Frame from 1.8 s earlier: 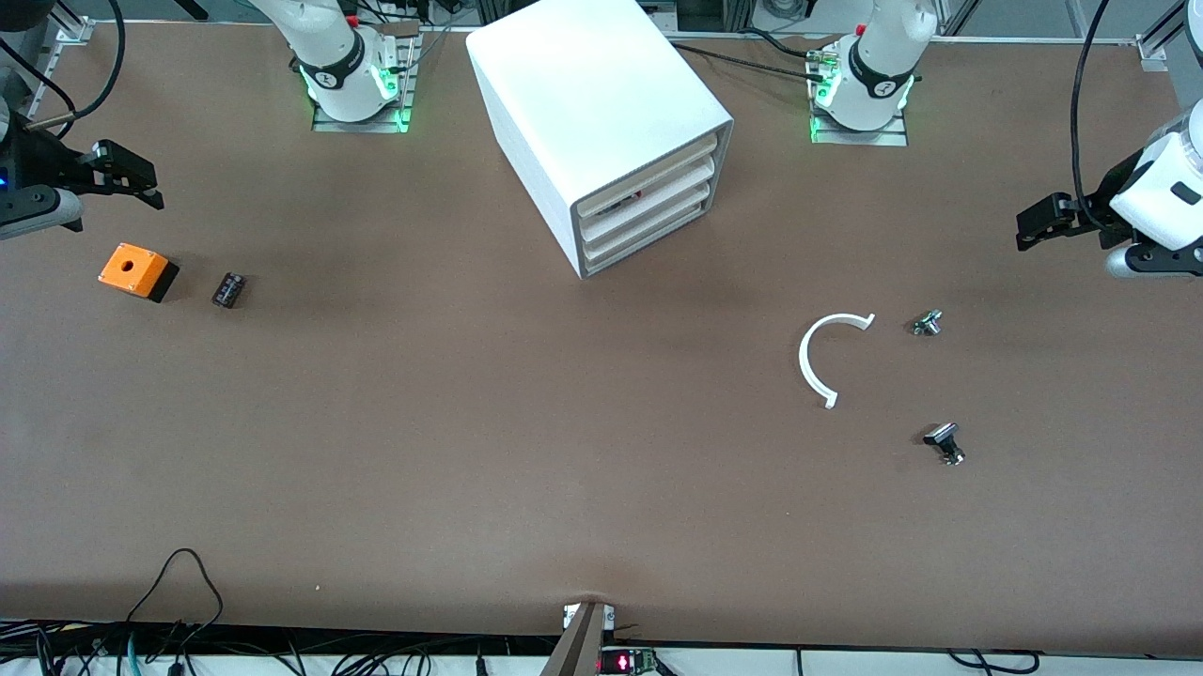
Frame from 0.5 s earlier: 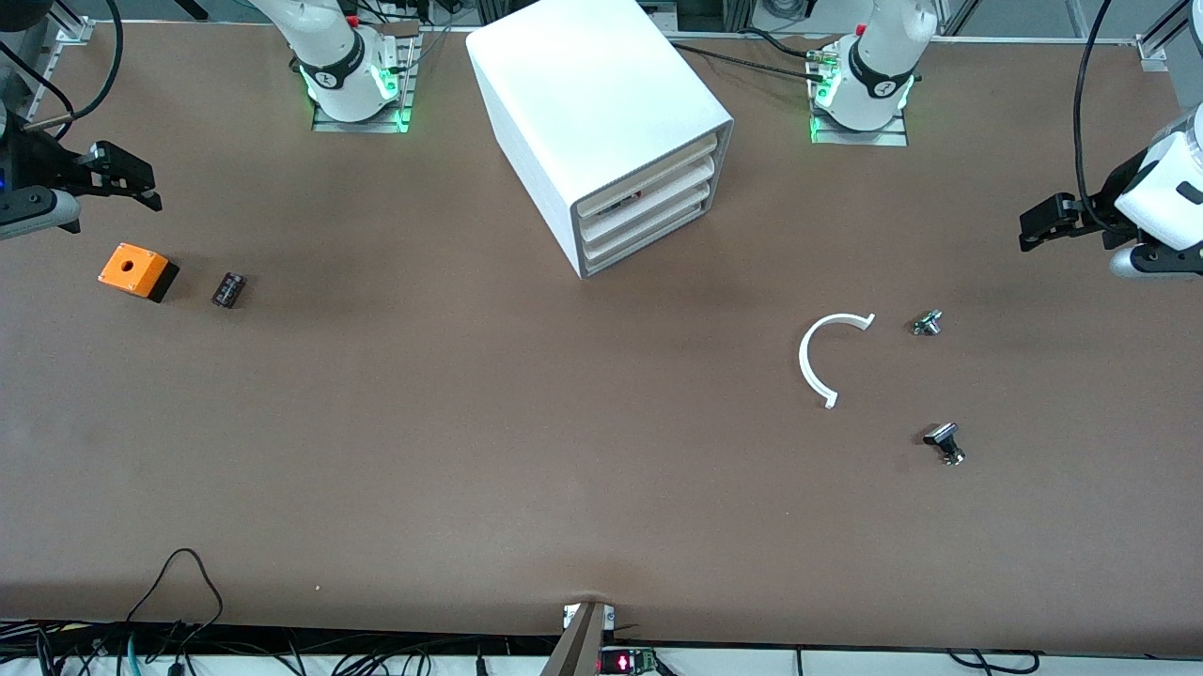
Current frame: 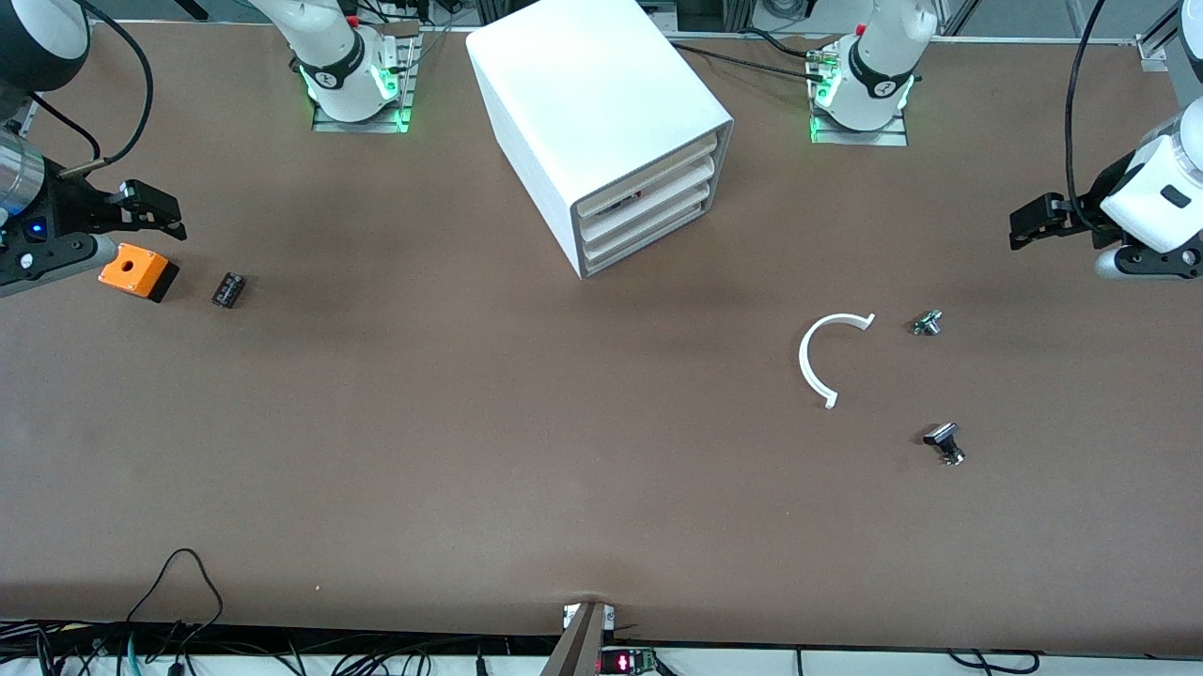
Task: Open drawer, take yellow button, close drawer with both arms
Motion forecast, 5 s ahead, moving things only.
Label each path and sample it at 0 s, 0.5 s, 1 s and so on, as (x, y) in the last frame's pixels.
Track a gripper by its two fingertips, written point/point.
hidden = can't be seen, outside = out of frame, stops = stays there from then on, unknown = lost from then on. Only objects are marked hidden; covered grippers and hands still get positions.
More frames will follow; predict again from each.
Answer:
robot's left gripper: (1014, 243)/(1090, 242) (980, 241)/(1052, 242) (918, 238)/(987, 233) (847, 231)/(907, 226) (773, 207)/(824, 203) (699, 179)/(748, 184) (686, 171)/(729, 190) (669, 158)/(711, 179) (669, 161)/(703, 178) stops
robot's right gripper: (108, 256)/(180, 235) (123, 260)/(192, 237) (127, 264)/(195, 240) (106, 265)/(177, 242) (112, 272)/(182, 249) (142, 297)/(209, 272) (202, 305)/(268, 272) (231, 303)/(294, 267) (253, 309)/(314, 273) (263, 318)/(323, 282) (267, 320)/(326, 284)

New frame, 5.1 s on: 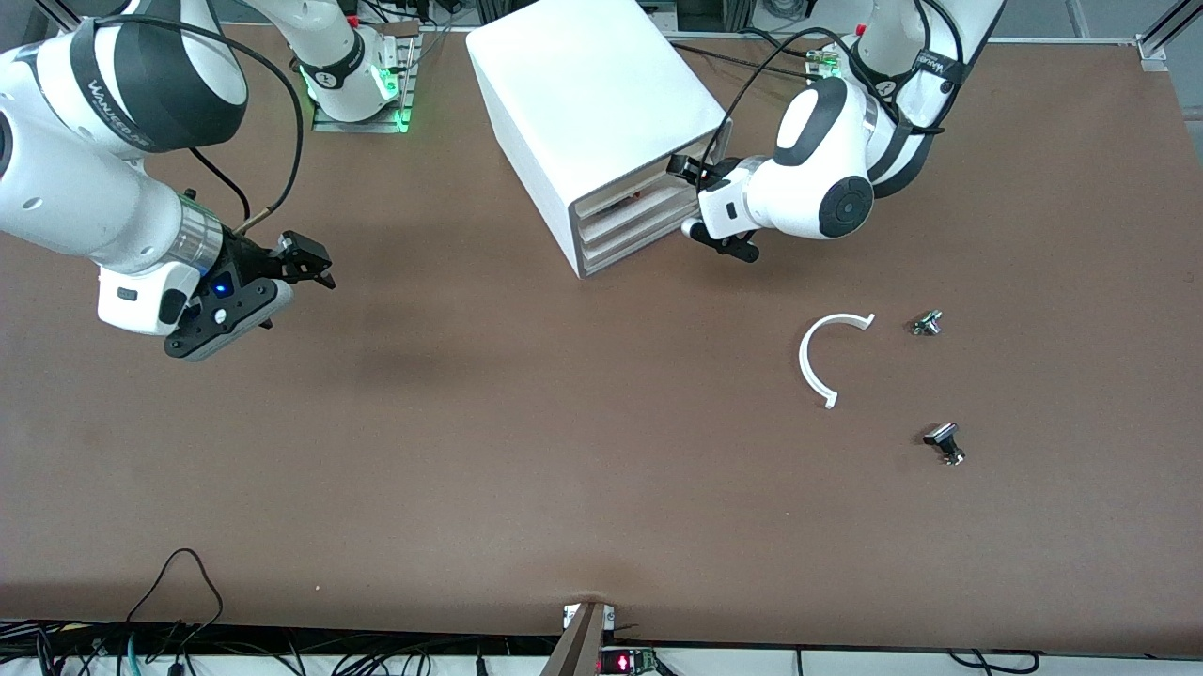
white drawer: (630, 137) (630, 137) (630, 137) (630, 137) (630, 137) (630, 137) (634, 144) (650, 171) (670, 201) (677, 210) (677, 210)
yellow button with black body: hidden hidden hidden hidden hidden hidden hidden (652, 188) (672, 218) (679, 227) (679, 227)
robot's left gripper: (670, 169)/(701, 183) (668, 171)/(699, 182) (662, 168)/(692, 177) (652, 171)/(683, 180) (647, 167)/(673, 175) (651, 167)/(664, 171) (661, 177)/(674, 180) (685, 209)/(697, 211) (707, 242)/(720, 243) (723, 257)/(752, 258) (818, 253)/(869, 264)
robot's right gripper: (269, 321)/(328, 285) (285, 325)/(342, 288) (286, 328)/(343, 291) (282, 336)/(340, 300) (285, 336)/(343, 299) (289, 338)/(346, 302) (331, 354)/(389, 313) (391, 354)/(440, 301) (511, 322)/(540, 264) (581, 309)/(589, 251) (620, 283)/(606, 230)

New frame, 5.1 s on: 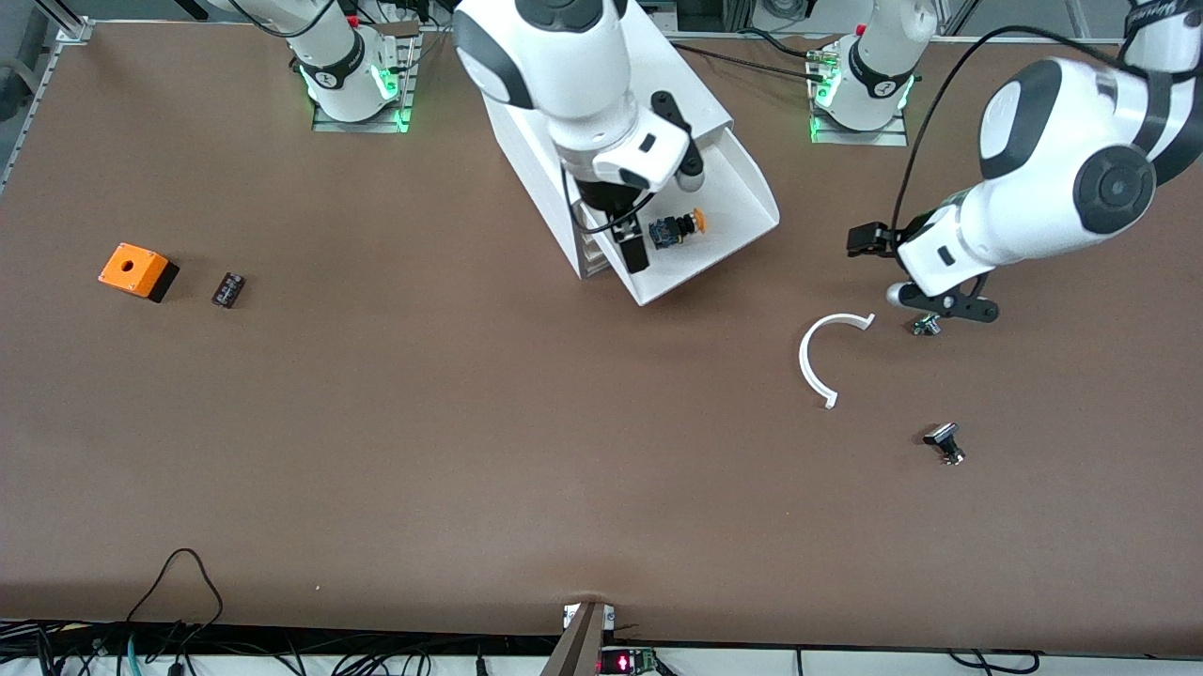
yellow button with black body: (679, 227) (679, 227) (679, 227) (679, 227) (679, 227) (682, 229) (680, 229) (676, 228) (625, 270) (488, 361) (362, 378)
robot's left gripper: (849, 251)/(906, 263) (916, 243)/(980, 252) (986, 237)/(1058, 237) (1003, 253)/(1075, 248) (1032, 279)/(1106, 270) (1027, 274)/(1101, 265) (1025, 274)/(1099, 265) (1024, 273)/(1098, 264) (1024, 272)/(1098, 264) (1022, 272)/(1096, 264) (1011, 272)/(1085, 264)
robot's right gripper: (635, 270)/(617, 218) (673, 267)/(650, 218) (678, 271)/(654, 224) (671, 269)/(648, 221) (675, 266)/(651, 219) (679, 265)/(657, 224) (679, 259)/(668, 239) (678, 254)/(668, 233) (610, 288)/(605, 263) (466, 393)/(473, 367) (325, 383)/(337, 359)

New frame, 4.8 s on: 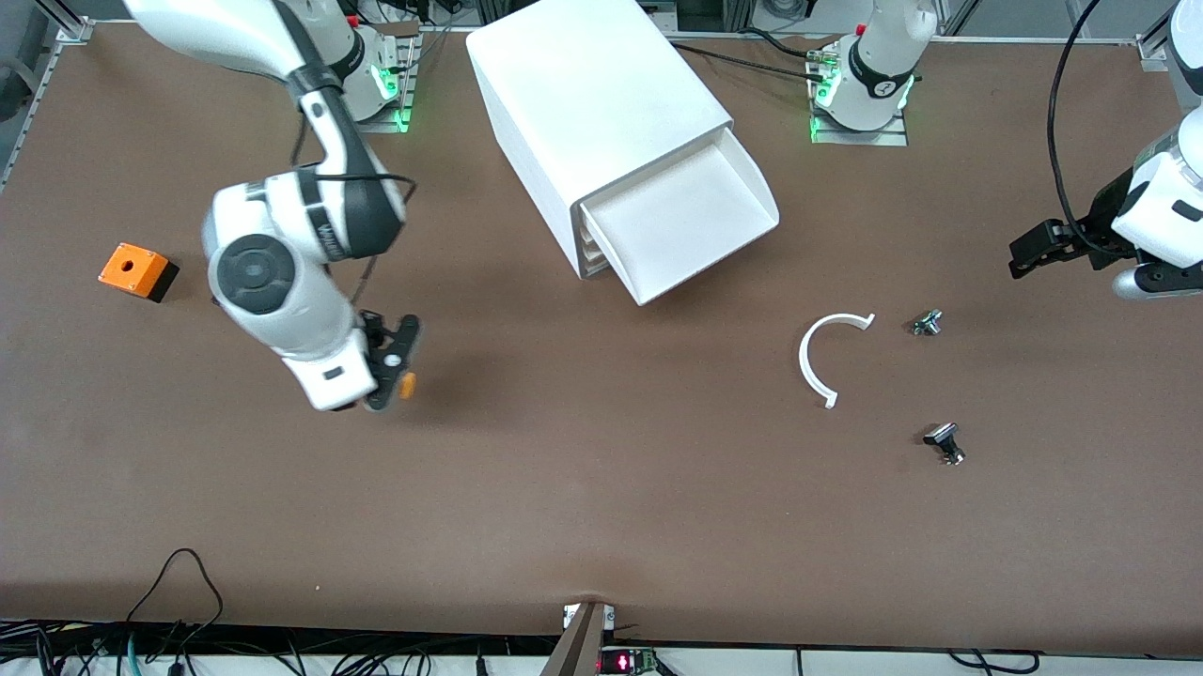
white drawer: (677, 210) (677, 210) (677, 210) (677, 210) (677, 210) (677, 210) (666, 195) (646, 165) (632, 141) stops
yellow button with black body: (387, 385) (305, 363) (301, 347) (299, 331) (297, 315) stops
robot's left gripper: (1015, 272)/(1089, 264) (1010, 271)/(1084, 264) (999, 276)/(1075, 270) (947, 280)/(1019, 272) (832, 300)/(889, 277) (748, 300)/(792, 268) (703, 276)/(746, 244) (663, 237)/(706, 207) (647, 206)/(690, 176) (653, 206)/(696, 176) (750, 263)/(802, 238)
robot's right gripper: (364, 392)/(375, 367) (281, 371)/(291, 348) (275, 348)/(281, 327) (263, 335)/(273, 298) (273, 367)/(291, 318) (285, 368)/(313, 317) (299, 344)/(349, 307) (260, 295)/(325, 277) (131, 277)/(210, 268) (43, 263)/(126, 253) (46, 253)/(126, 233)

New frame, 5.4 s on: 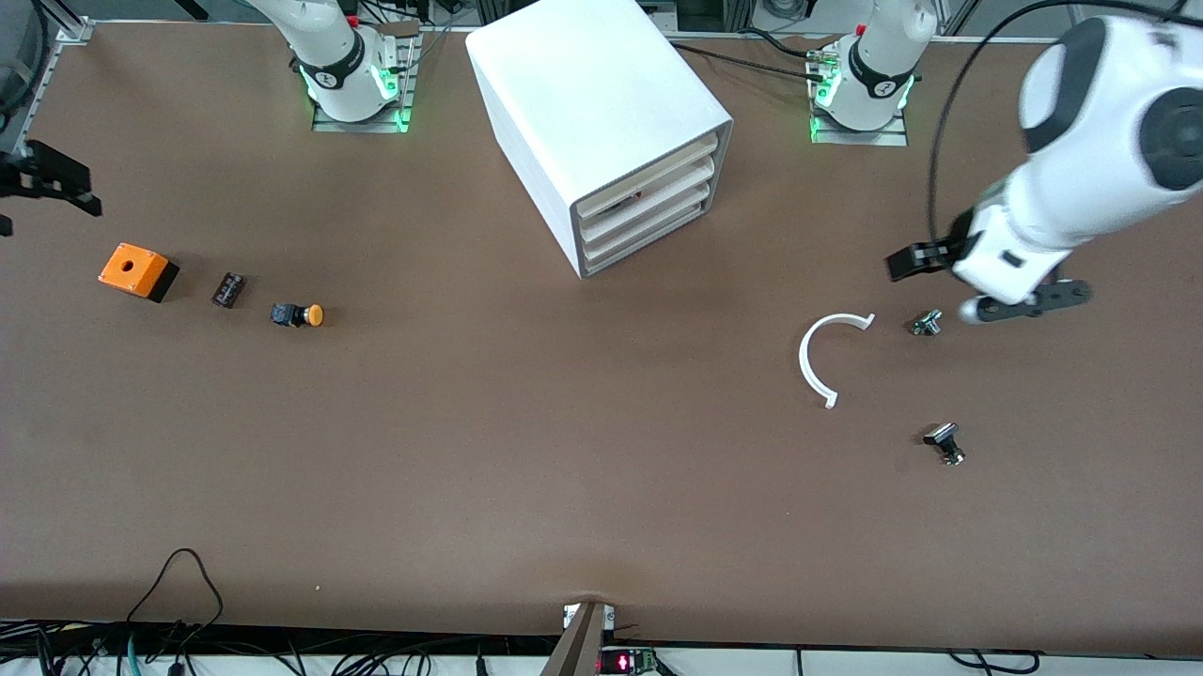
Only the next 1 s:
robot's left gripper: (890, 275)/(952, 262) (994, 265)/(1068, 258) (1012, 269)/(1085, 260)
robot's right gripper: (15, 229)/(98, 211) (16, 210)/(97, 193) (44, 217)/(122, 200)

